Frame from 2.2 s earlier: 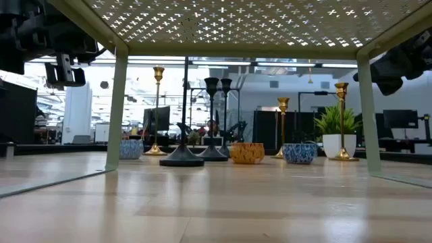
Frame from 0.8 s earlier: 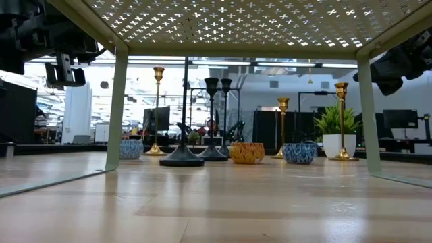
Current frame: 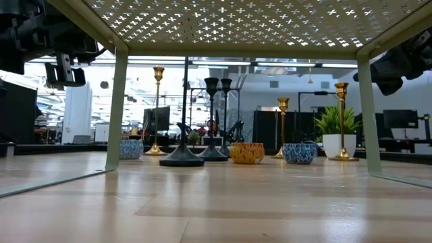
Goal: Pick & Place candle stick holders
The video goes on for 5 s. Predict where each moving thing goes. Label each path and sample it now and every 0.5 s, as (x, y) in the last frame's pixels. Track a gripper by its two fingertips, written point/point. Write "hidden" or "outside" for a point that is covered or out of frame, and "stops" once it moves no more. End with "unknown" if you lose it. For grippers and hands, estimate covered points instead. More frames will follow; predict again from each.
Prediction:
gold candlestick holder: (157, 112) (157, 112) (157, 112) (157, 112) (157, 112) (157, 112) (157, 112) (157, 112) (157, 112) (157, 112) (159, 103)
left gripper: (113, 45)/(105, 45) (117, 45)/(109, 46) (129, 53)/(124, 54) (136, 62)/(132, 65) outside outside outside outside (157, 89)/(146, 92) (163, 99)/(152, 102) (167, 89)/(158, 91)

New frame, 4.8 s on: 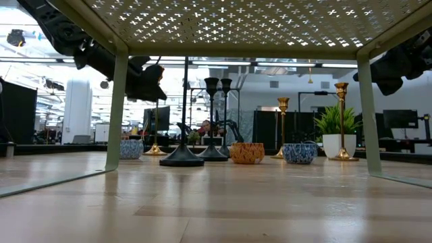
gold candlestick holder: (157, 112) (163, 90) (167, 77) hidden hidden hidden hidden hidden hidden hidden hidden
left gripper: (166, 99)/(157, 101) (168, 74)/(159, 75) (169, 59)/(161, 59) outside outside outside outside outside outside outside outside

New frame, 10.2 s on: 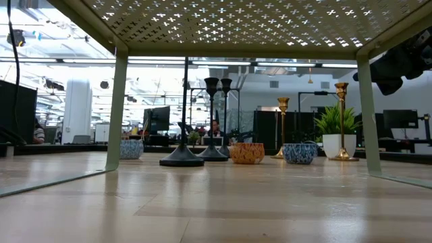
right gripper: (354, 77)/(357, 80) (354, 77)/(357, 80) (354, 77)/(357, 80) (354, 77)/(357, 80) (354, 77)/(357, 80) (353, 77)/(357, 80) (350, 66)/(353, 68) (344, 49)/(349, 51) outside outside outside

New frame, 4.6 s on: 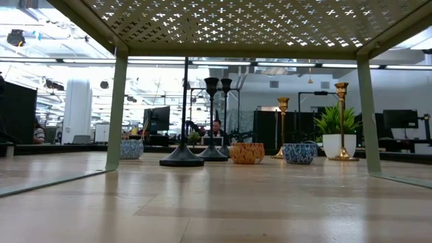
right gripper: outside outside outside (329, 88)/(350, 87) (327, 84)/(348, 85) (324, 78)/(345, 81) (322, 71)/(341, 77) (321, 70)/(337, 76) (320, 71)/(334, 75) (325, 73)/(336, 76) (327, 74)/(337, 76)

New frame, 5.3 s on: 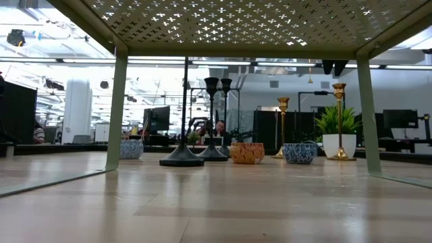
gold candlestick holder: (340, 122) (340, 122) (340, 122) (341, 122) (343, 120) (344, 113) (312, 72) hidden hidden hidden hidden
right gripper: (327, 74)/(337, 76) (328, 75)/(337, 76) (332, 81)/(342, 83) (331, 85)/(340, 86) (337, 90)/(344, 88) (343, 85)/(349, 80) outside outside outside outside outside

